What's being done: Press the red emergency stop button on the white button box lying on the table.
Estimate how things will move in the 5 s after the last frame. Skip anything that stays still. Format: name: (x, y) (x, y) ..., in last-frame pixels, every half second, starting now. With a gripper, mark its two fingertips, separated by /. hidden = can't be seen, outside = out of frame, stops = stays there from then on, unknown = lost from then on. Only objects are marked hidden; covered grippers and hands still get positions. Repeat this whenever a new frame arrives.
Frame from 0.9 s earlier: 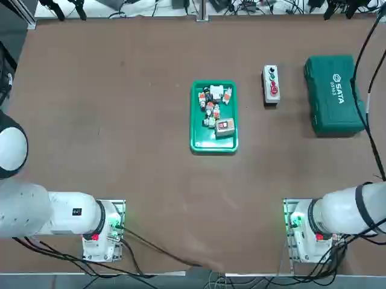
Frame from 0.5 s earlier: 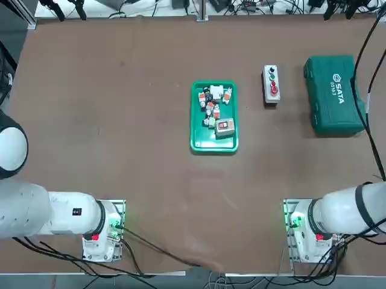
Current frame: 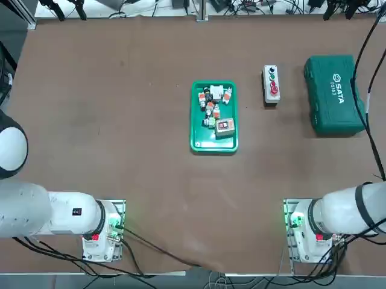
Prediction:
right gripper: (326, 19)/(348, 19) (324, 22)/(347, 20) (325, 24)/(346, 22) (329, 27)/(338, 26) (328, 33)/(333, 33) (316, 52)/(320, 51) (296, 68)/(299, 68) (282, 78)/(285, 78) (274, 84)/(277, 84) (273, 87)/(277, 87) (273, 89)/(276, 89)

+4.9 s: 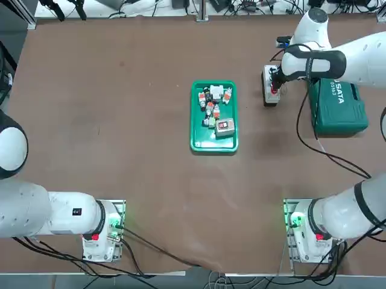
right gripper: (273, 89)/(276, 89) (273, 90)/(276, 90) (272, 91)/(276, 91) (272, 91)/(276, 91) (272, 91)/(276, 91) (272, 90)/(276, 90) (272, 90)/(276, 90) (274, 85)/(278, 86) (282, 68)/(289, 68) (293, 48)/(307, 49) (308, 30)/(328, 32)

